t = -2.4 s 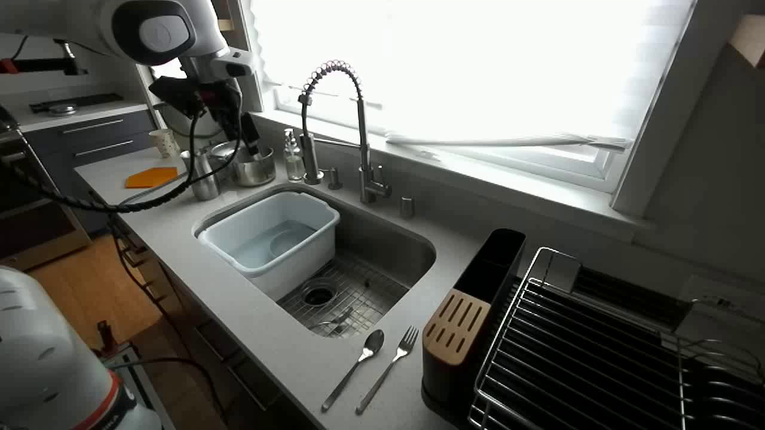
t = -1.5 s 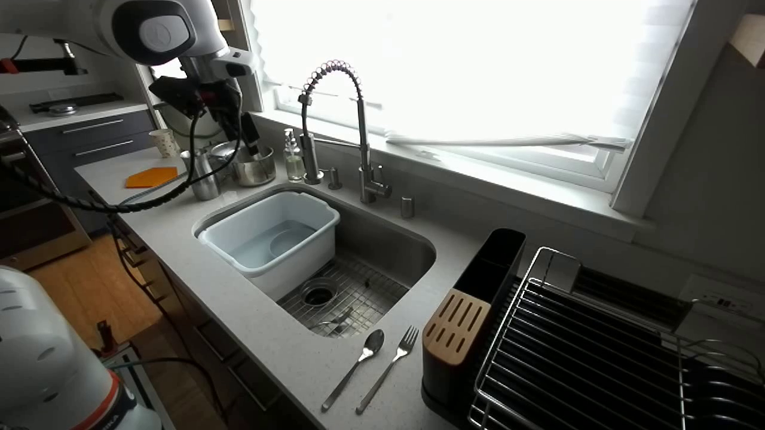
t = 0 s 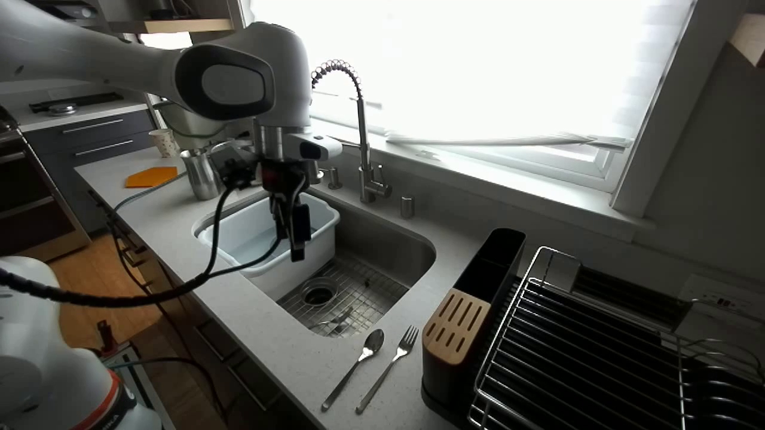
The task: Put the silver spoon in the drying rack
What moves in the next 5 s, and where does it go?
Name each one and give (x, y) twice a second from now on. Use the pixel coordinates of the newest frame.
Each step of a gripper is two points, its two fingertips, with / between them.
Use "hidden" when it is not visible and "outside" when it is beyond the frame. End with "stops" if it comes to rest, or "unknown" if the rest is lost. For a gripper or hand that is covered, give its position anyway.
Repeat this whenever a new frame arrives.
gripper: (298, 259)/(284, 239) (307, 275)/(289, 252) (308, 281)/(291, 257) (346, 323)/(317, 297) (355, 334)/(325, 306) (361, 347)/(330, 319) (362, 359)/(331, 328) (365, 366)/(333, 337) (363, 369)/(344, 353) (357, 363)/(354, 361) (362, 356)/(359, 354)

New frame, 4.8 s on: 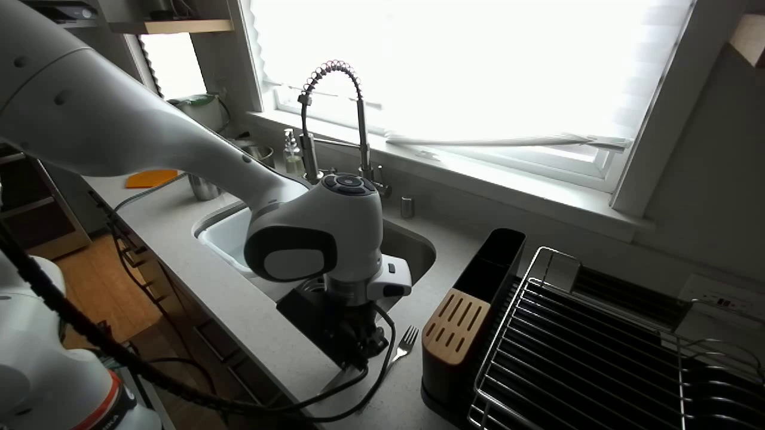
silver spoon: (354, 367) (356, 334) (372, 271) (400, 225) (432, 196) (463, 173) (494, 172) (521, 177) (530, 200) (533, 219) (530, 226)
gripper: (358, 362)/(355, 359) (367, 337)/(364, 335) (375, 277)/(373, 275) (386, 233)/(384, 231) (416, 208)/(413, 206) (468, 177)/(466, 175) (502, 176)/(500, 173) (526, 179)/(523, 176) (538, 206)/(535, 204) (537, 223)/(534, 221) (535, 232)/(533, 229)

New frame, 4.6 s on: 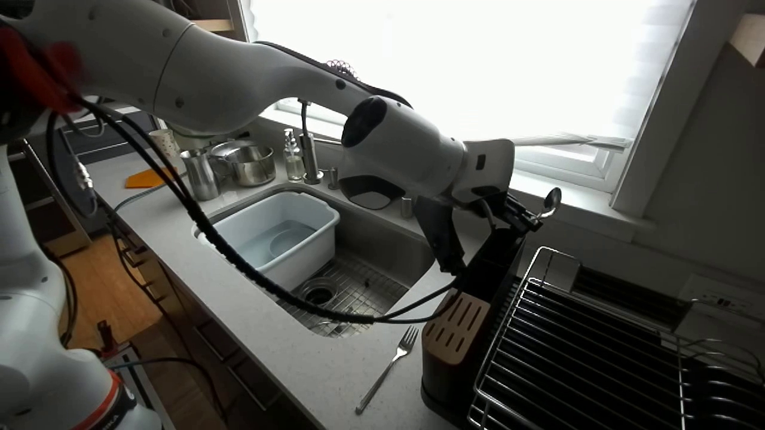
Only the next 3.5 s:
silver spoon: (532, 222) (529, 227) (497, 258) (500, 255) stops
gripper: (537, 227)/(534, 224) (534, 232)/(532, 230) (537, 234)/(521, 217) (549, 225)/(519, 194) (545, 240)/(512, 205) (500, 218)/(470, 186) (451, 203)/(430, 174) (429, 202)/(414, 173)

